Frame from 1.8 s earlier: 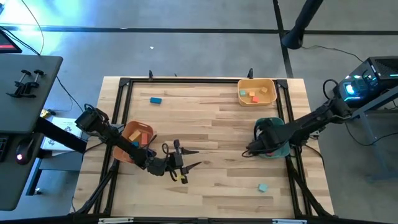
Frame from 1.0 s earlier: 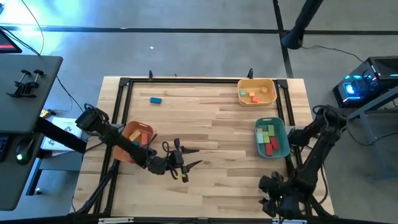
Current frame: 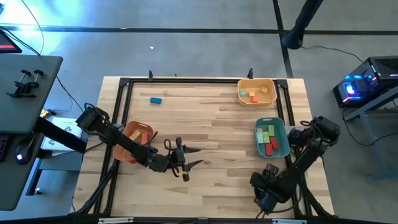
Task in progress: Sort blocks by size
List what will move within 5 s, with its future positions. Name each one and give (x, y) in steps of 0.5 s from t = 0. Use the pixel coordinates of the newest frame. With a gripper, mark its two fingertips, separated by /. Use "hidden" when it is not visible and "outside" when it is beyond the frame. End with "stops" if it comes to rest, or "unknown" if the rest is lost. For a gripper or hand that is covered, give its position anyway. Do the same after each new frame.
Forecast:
robot's left gripper: (201, 151)/(203, 160) (201, 152)/(203, 161) (202, 152)/(203, 161) (201, 152)/(203, 161) (201, 151)/(203, 160) (180, 117)/(185, 123) (160, 100)/(165, 106) (154, 98)/(159, 107) (154, 100)/(156, 108) (166, 106)/(167, 113) (169, 105)/(168, 112)
robot's right gripper: (259, 189)/(263, 179) (254, 189)/(255, 184) (240, 127)/(243, 123) (255, 93)/(259, 91) (259, 91)/(266, 86) (226, 100)/(232, 92) (220, 141)/(221, 131) (217, 135)/(219, 126) (223, 149)/(224, 138) (229, 154)/(232, 143) (228, 147)/(231, 137)

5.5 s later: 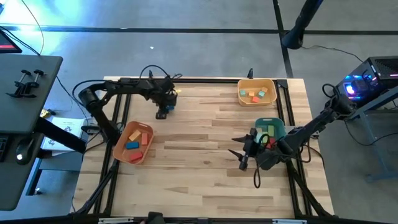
blue rectangular block: (169, 107) (173, 109) hidden hidden (210, 151) (222, 146) (236, 139) hidden hidden hidden hidden
robot's left gripper: (169, 105)/(168, 112) (176, 109)/(175, 115) (179, 116)/(179, 118) (209, 125)/(207, 128) (214, 148)/(213, 153) (214, 151)/(212, 156) (213, 138)/(212, 150) (206, 135)/(207, 145) (201, 137)/(202, 147) (198, 146)/(199, 156) (192, 150)/(192, 159)
robot's right gripper: (228, 149)/(231, 140) (229, 150)/(232, 140) (229, 150)/(232, 140) (224, 153)/(227, 143) (206, 159)/(208, 147) (203, 159)/(205, 150) (230, 144)/(232, 139) (275, 141)/(280, 139) (270, 136)/(277, 132) (225, 146)/(228, 138) (218, 152)/(218, 144)

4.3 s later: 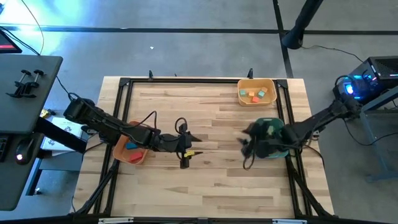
robot's left gripper: (202, 141)/(203, 151) (185, 152)/(187, 162) (183, 123)/(182, 128) (159, 103)/(159, 103) (155, 115)/(155, 115) (154, 121)/(154, 121) stops
robot's right gripper: (240, 137)/(245, 131) (217, 155)/(219, 146) (227, 137)/(227, 135) (242, 130)/(242, 130) (244, 132)/(244, 132) (246, 139)/(246, 139) (254, 130)/(254, 130) (254, 140)/(254, 140) (252, 134)/(252, 134) (250, 126)/(250, 126) (250, 126)/(250, 126)

